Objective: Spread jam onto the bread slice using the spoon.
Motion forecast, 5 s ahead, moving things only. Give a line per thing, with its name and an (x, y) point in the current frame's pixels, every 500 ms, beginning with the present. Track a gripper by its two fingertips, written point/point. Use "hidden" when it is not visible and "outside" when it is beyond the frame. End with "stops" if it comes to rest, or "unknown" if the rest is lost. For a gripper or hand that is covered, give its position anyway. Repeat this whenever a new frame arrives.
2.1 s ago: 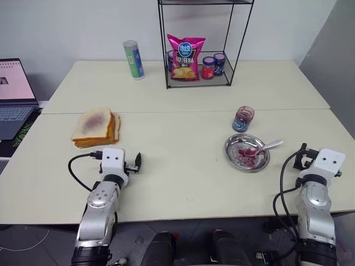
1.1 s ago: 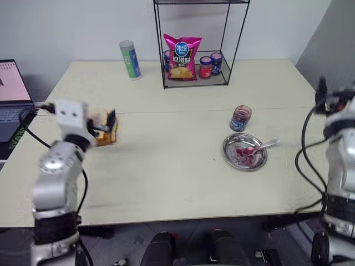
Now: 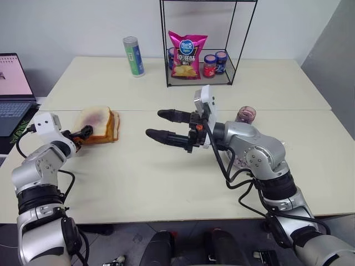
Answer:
white bread slice: (93, 123) (93, 122) (99, 117) (134, 111) (192, 152) (189, 151) (186, 149) stops
left gripper: (90, 128)/(84, 138) (83, 127)/(86, 137) (84, 118)/(92, 128) (123, 101)/(122, 107) (177, 147)/(175, 151) (171, 145)/(175, 151) (164, 143)/(176, 152) (166, 140)/(182, 153) (198, 133)/(207, 159) (209, 136)/(217, 163) (211, 134)/(219, 162)
right gripper: (145, 132)/(158, 113) (151, 122)/(164, 106) (156, 118)/(169, 103) (177, 124)/(189, 109) (205, 154)/(215, 137) (217, 149)/(230, 135) (230, 143)/(244, 133) (248, 140)/(262, 135) (278, 144)/(281, 150) (268, 135)/(271, 143) (267, 134)/(269, 143)

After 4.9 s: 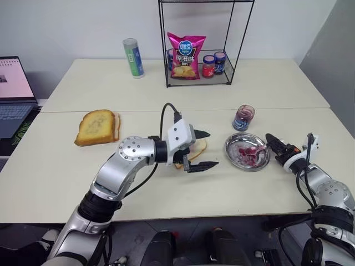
metal spoon: (262, 148) (264, 134) (267, 106) (261, 100) (254, 103) stops
left gripper: (211, 135)/(219, 162) (211, 129)/(220, 155) (209, 116)/(222, 138) (209, 108)/(224, 130) (208, 106)/(224, 128) (208, 105)/(223, 127) (208, 104)/(223, 125) (207, 104)/(223, 125) (207, 104)/(223, 125) stops
right gripper: (266, 134)/(268, 144) (271, 122)/(272, 129) (273, 92)/(275, 99) (264, 86)/(267, 93) (255, 90)/(259, 96) (257, 89)/(261, 96) (260, 89)/(263, 96) (266, 89)/(267, 95) (256, 91)/(259, 97) (254, 92)/(257, 98) (259, 91)/(261, 98)

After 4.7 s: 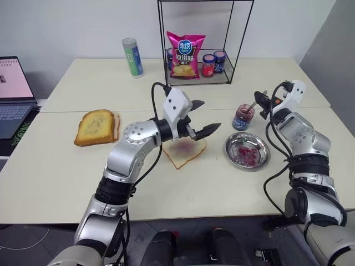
metal spoon: (254, 104) (256, 103) (257, 101) (259, 99) (263, 96) (243, 86) (202, 99) (185, 126) (180, 127) (180, 130) (182, 134)
left gripper: (205, 102)/(221, 123) (205, 103)/(221, 123) (205, 103)/(221, 124) (205, 103)/(221, 124) (203, 103)/(219, 123) (184, 111)/(200, 131) (154, 133)/(171, 149) (148, 147)/(166, 162) (146, 148)/(165, 163) (144, 146)/(163, 161) (143, 145)/(162, 160)
right gripper: (256, 92)/(258, 99) (260, 90)/(262, 97) (264, 87)/(266, 94) (269, 84)/(271, 92) (276, 83)/(276, 90) (255, 73)/(256, 81) (205, 81)/(208, 89) (179, 111)/(183, 116) (172, 114)/(176, 119) (174, 115)/(178, 120) (181, 118)/(184, 124)

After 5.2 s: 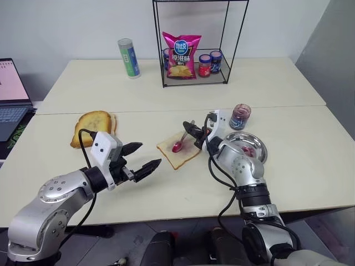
metal spoon: (183, 137) (196, 131) (183, 130) (190, 135) (200, 128) (201, 128) (203, 117) (252, 130) (266, 140) (264, 145) (259, 147)
left gripper: (143, 144)/(162, 158) (144, 141)/(162, 156) (144, 141)/(163, 157) (144, 141)/(163, 156) (145, 140)/(163, 155) (146, 139)/(164, 155) (157, 134)/(173, 153) (201, 138)/(211, 163) (223, 135)/(230, 163) stops
right gripper: (184, 122)/(187, 129) (196, 116)/(199, 122) (185, 114)/(187, 120) (191, 121)/(194, 127) (202, 114)/(205, 120) (203, 114)/(206, 120) (206, 99)/(209, 107) (258, 114)/(260, 123) (276, 128)/(277, 136) (275, 132)/(277, 141) (276, 129)/(279, 143)

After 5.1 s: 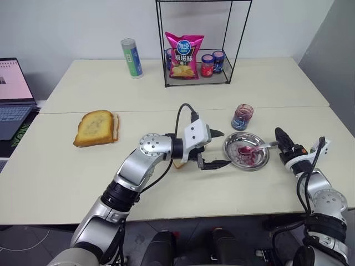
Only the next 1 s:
left gripper: (225, 134)/(232, 162) (222, 132)/(229, 160) (163, 124)/(174, 145)
right gripper: (277, 128)/(279, 144) (296, 125)/(299, 143) (255, 132)/(270, 124)

